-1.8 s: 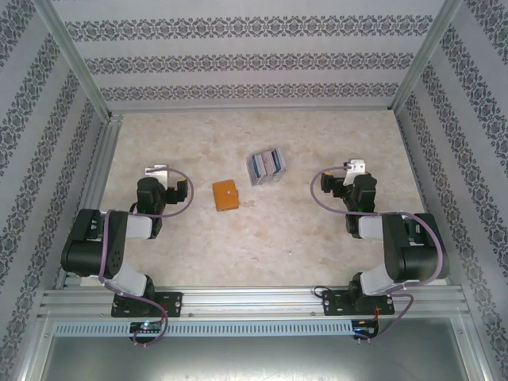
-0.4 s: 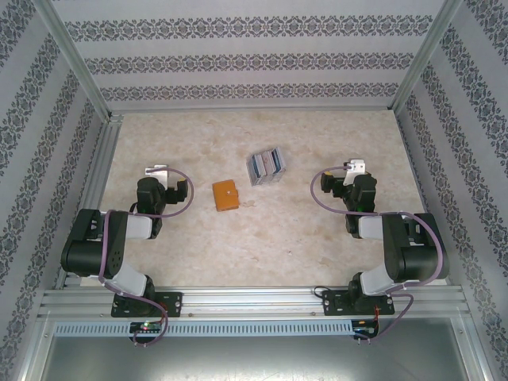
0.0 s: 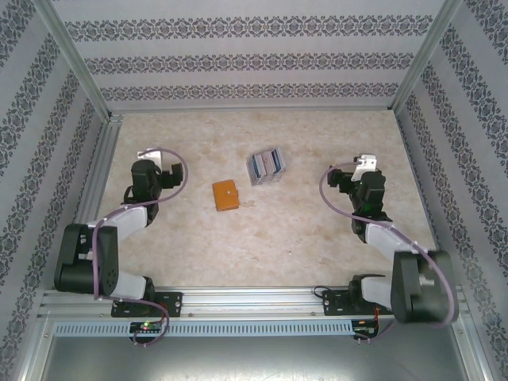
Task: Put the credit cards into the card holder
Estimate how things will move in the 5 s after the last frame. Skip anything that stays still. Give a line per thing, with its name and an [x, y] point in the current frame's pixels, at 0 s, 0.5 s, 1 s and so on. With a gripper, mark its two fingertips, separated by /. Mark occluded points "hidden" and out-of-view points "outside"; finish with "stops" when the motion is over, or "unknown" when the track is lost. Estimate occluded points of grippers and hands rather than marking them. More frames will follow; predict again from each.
robot's left gripper: [147, 166]/[175, 165] [152, 161]/[178, 154] [180, 178]/[202, 169] [180, 196]/[202, 183] [175, 197]/[196, 183] [177, 199]/[197, 184] [179, 199]/[199, 184] [182, 200]/[200, 184] [182, 200]/[201, 185] stops
robot's right gripper: [336, 166]/[364, 168] [312, 169]/[337, 172] [253, 197]/[268, 193] [225, 195]/[234, 191] [222, 194]/[230, 190] [226, 198]/[233, 193] [231, 195]/[231, 195] [231, 195]/[231, 195] [226, 189]/[231, 186] [227, 193]/[232, 190] [230, 191]/[231, 191]

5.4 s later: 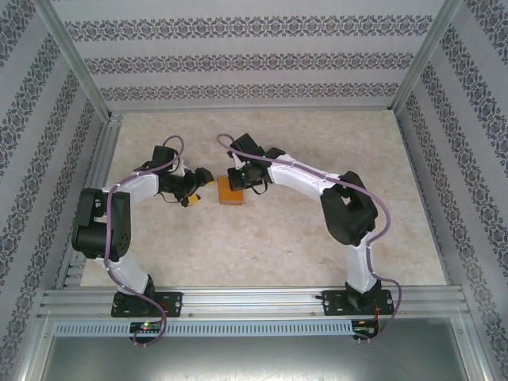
orange card holder: [230, 191] [232, 187] [232, 184] [231, 183] [231, 183] [228, 191] [227, 193] [224, 193] [224, 192] [230, 199] [237, 207]
robot's left gripper: [201, 197]/[214, 183] [214, 188]/[222, 178] [214, 185]/[224, 174] [217, 186]/[225, 175] [224, 181]/[224, 180] [213, 193]/[220, 185] [200, 194]/[209, 185] [209, 192]/[218, 183] [212, 190]/[219, 183] [214, 190]/[218, 185] [212, 193]/[218, 187]
robot's right gripper: [233, 184]/[234, 184] [235, 180]/[235, 180] [237, 179]/[237, 179] [234, 175]/[234, 175] [235, 176]/[235, 176] [238, 177]/[239, 177] [234, 178]/[234, 178] [228, 175]/[229, 175] [227, 174]/[227, 174] [229, 175]/[230, 175] [253, 186]/[253, 186]

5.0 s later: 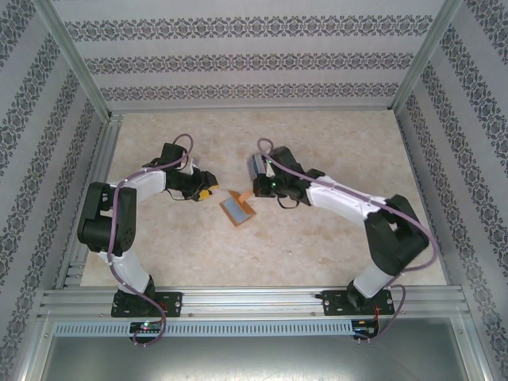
orange card holder: [237, 208] [265, 214] [270, 214] [269, 214] [268, 215] [270, 214] [273, 212] [276, 210] [280, 210] [281, 209] [277, 211]
robot's left gripper: [212, 193]/[218, 187] [214, 197]/[221, 190] [232, 198]/[240, 191] [241, 195]/[247, 190] [237, 203]/[245, 197] [237, 212]/[248, 208] [243, 213]/[252, 209] [256, 203]/[263, 199] [261, 198]/[265, 196] [269, 199]/[269, 199] [260, 196]/[260, 196]
robot's right gripper: [255, 187]/[255, 187] [298, 209]/[299, 210] [304, 209]/[304, 209] [302, 208]/[303, 208] [303, 207]/[304, 207] stops

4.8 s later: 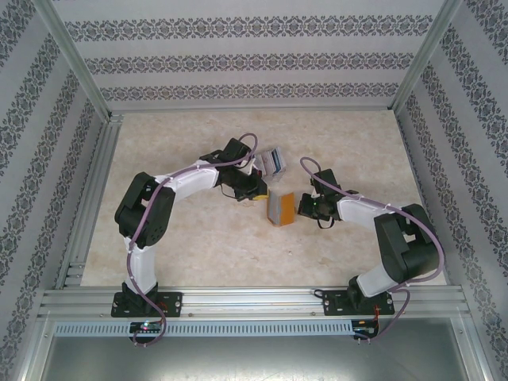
orange card holder: [281, 208] [272, 214] [262, 220] [255, 226] stops
robot's left gripper: [267, 196]/[267, 196] [253, 198]/[253, 198] [243, 200]/[244, 200] [233, 214]/[233, 214] [228, 223]/[228, 223] [228, 222]/[228, 222] [230, 220]/[231, 220] stops
robot's right gripper: [302, 209]/[303, 210] [297, 192]/[304, 194] [263, 201]/[269, 202] [259, 217]/[266, 218] [266, 219]/[275, 220] [262, 218]/[269, 218] [250, 217]/[257, 218] [248, 218]/[257, 219] [264, 218]/[273, 219] [265, 222]/[274, 223] [253, 217]/[262, 219]

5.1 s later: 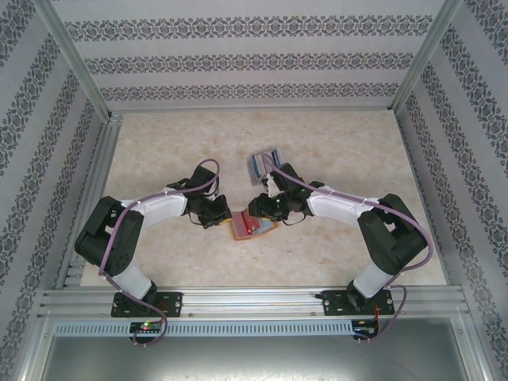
robot's left gripper: [230, 219]/[230, 219] [231, 220]/[231, 220] [224, 219]/[233, 214] [232, 183]/[241, 178] [243, 175]/[251, 171] [245, 178]/[253, 174] stops
robot's right gripper: [249, 214]/[257, 217] [236, 211]/[244, 214] [259, 209]/[268, 211] [275, 175]/[284, 177] [282, 152]/[291, 155] [274, 154]/[284, 157] [267, 157]/[277, 159] [267, 155]/[278, 157] [273, 153]/[280, 154] [280, 155]/[280, 155] [279, 156]/[283, 157]

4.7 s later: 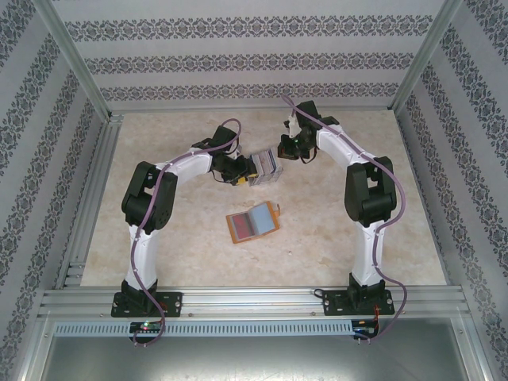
white credit card with black stripe: [276, 159] [277, 159] [277, 160] [277, 160] [276, 159] [278, 154] [279, 157] [265, 197] [257, 220] stops
robot's left gripper: [247, 180]/[255, 175] [248, 180]/[255, 175] [248, 180]/[256, 175] [248, 180]/[256, 175] [248, 179]/[256, 174] [248, 179]/[256, 174] [246, 176]/[254, 172] [228, 195]/[236, 192] [223, 216]/[230, 212] [226, 221]/[233, 217] [229, 224]/[233, 222]
robot's right gripper: [280, 156]/[280, 156] [277, 157]/[284, 158] [273, 158]/[281, 160] [271, 155]/[279, 156] [276, 155]/[278, 155] [283, 151]/[283, 151] [288, 147]/[289, 147] [262, 207]/[263, 207] [259, 220]/[259, 220] stops

